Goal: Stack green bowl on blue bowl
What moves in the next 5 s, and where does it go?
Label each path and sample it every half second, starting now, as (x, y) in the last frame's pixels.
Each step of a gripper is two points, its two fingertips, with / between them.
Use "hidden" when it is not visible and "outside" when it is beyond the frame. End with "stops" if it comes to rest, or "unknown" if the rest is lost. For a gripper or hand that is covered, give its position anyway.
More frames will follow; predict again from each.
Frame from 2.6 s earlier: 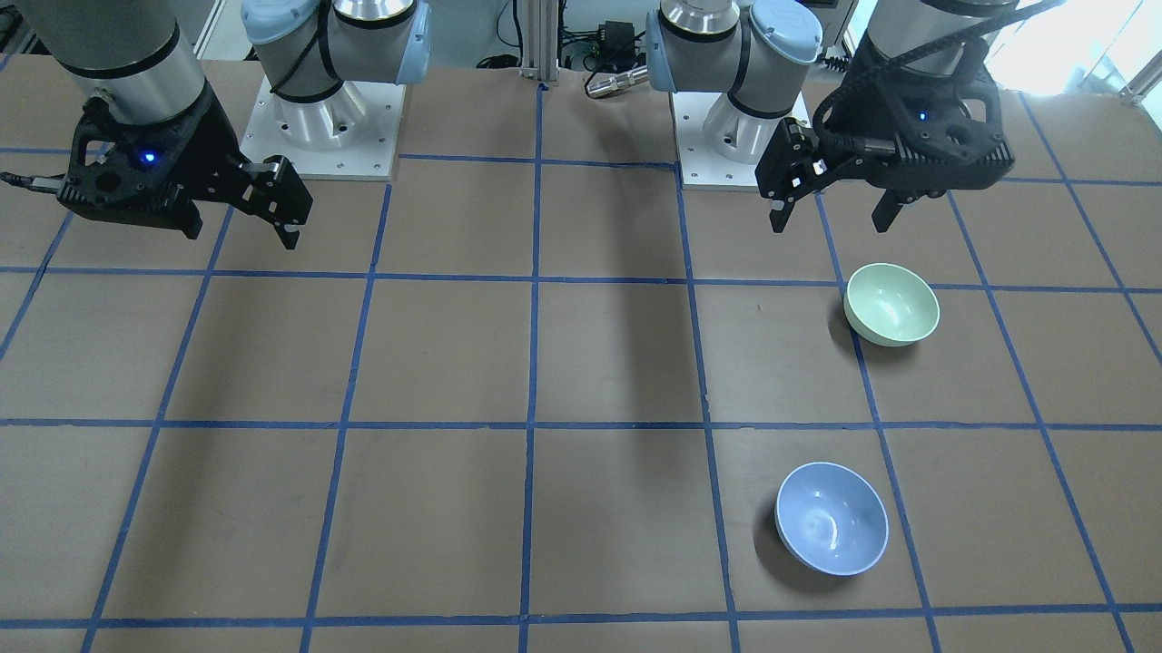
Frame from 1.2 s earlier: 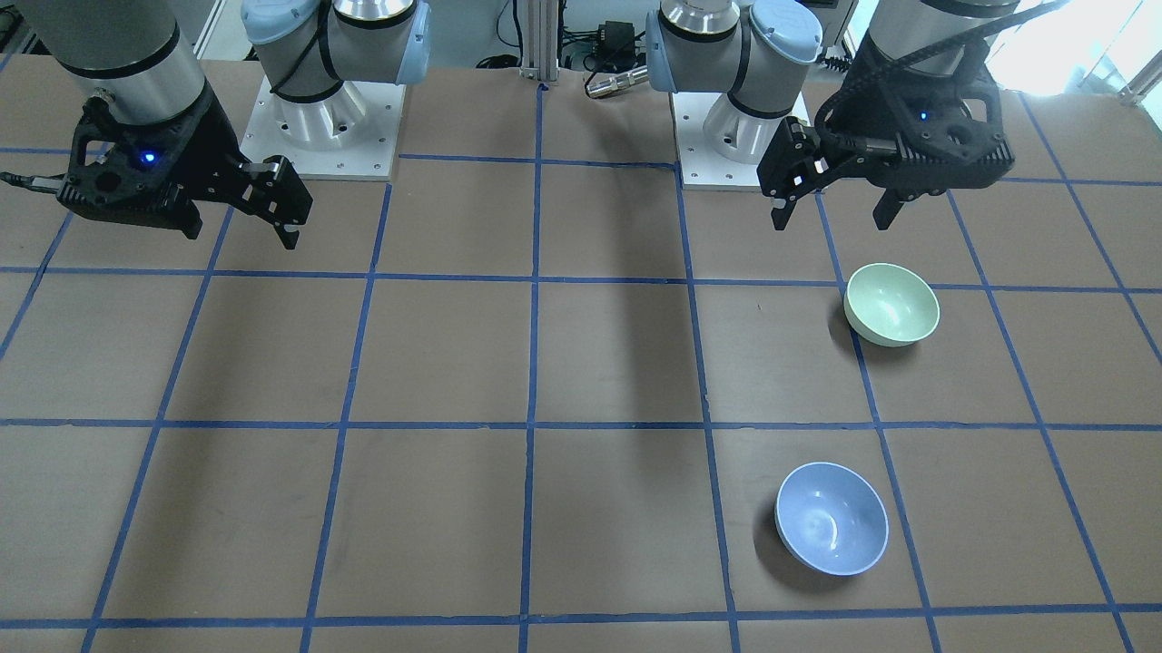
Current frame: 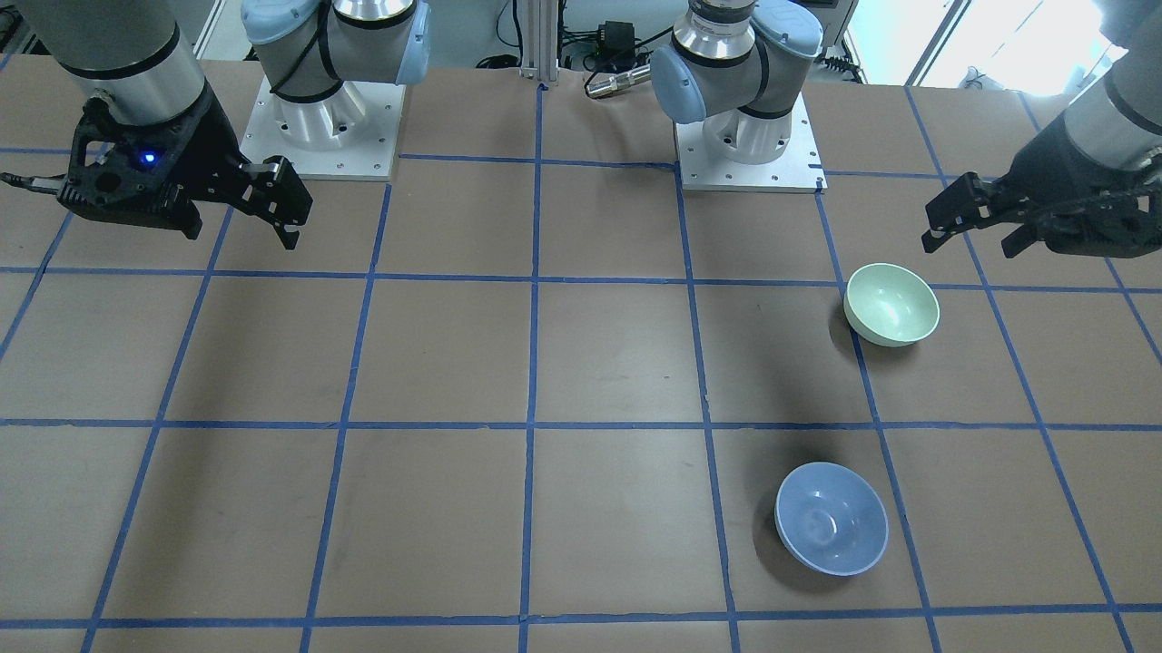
green bowl: (891, 305) (891, 305) (891, 305) (891, 305) (891, 305) (891, 305) (891, 305) (891, 305) (893, 304) (895, 303) (919, 313)
robot's left gripper: (1000, 252)/(927, 248) (1010, 280)/(950, 273) (977, 294)/(925, 288) (954, 306)/(908, 299) (935, 310)/(893, 302) (923, 311)/(882, 304) (920, 314)/(879, 307) (907, 317)/(883, 312) (901, 315)/(891, 313) (910, 317)/(901, 315) (924, 317)/(918, 316)

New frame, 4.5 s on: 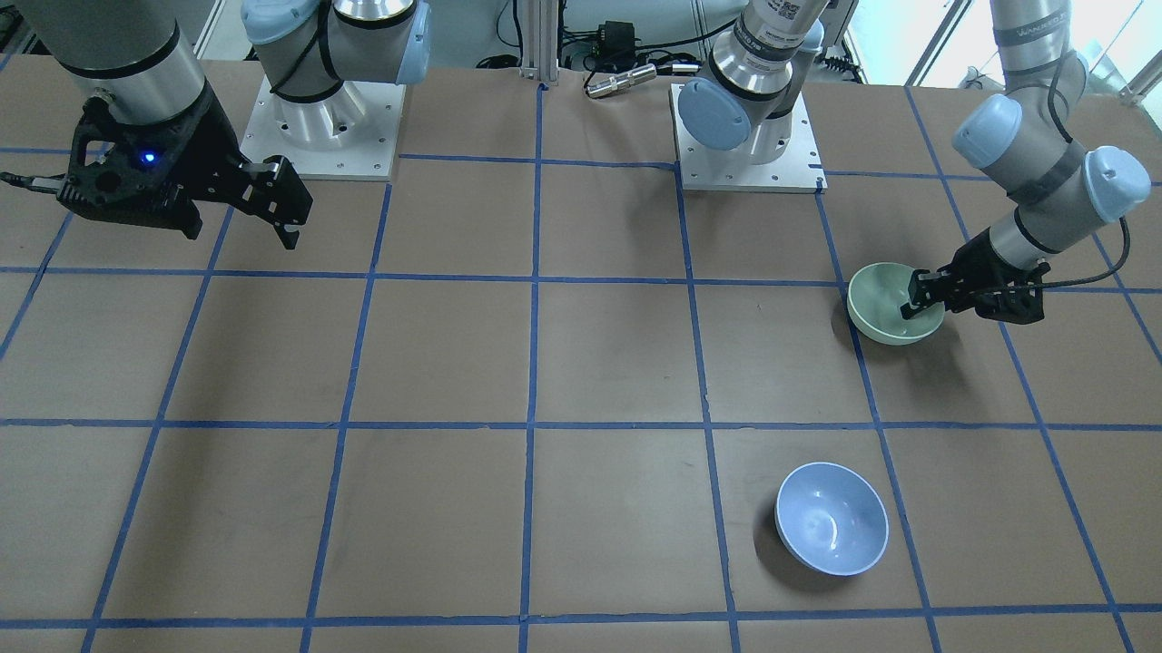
green bowl: (895, 303) (919, 313) (943, 323) (955, 346) (934, 406) (913, 456) (892, 487) (872, 518) (857, 519) (843, 517) (839, 517)
robot's left gripper: (910, 317)/(901, 315) (924, 317)/(918, 316) (959, 321)/(954, 320) (987, 353)/(982, 353) (959, 407)/(953, 407) (924, 475)/(919, 475) (896, 520)/(890, 520) (886, 523)/(881, 523) (874, 515)/(869, 515) (887, 511)/(861, 512) (922, 489)/(869, 491)

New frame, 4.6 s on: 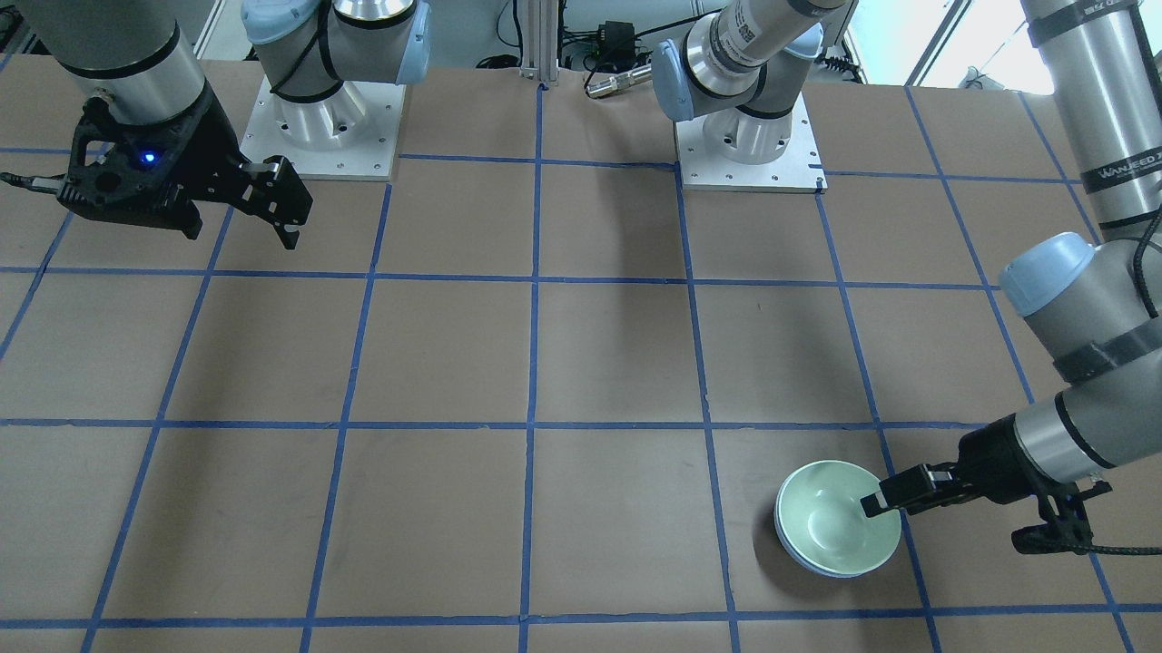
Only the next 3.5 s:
robot's left gripper: (898, 508)/(864, 509) (922, 479)/(862, 481) (902, 397)/(821, 397) (876, 289)/(785, 286) (855, 234)/(763, 231) (850, 221)/(759, 217) stops

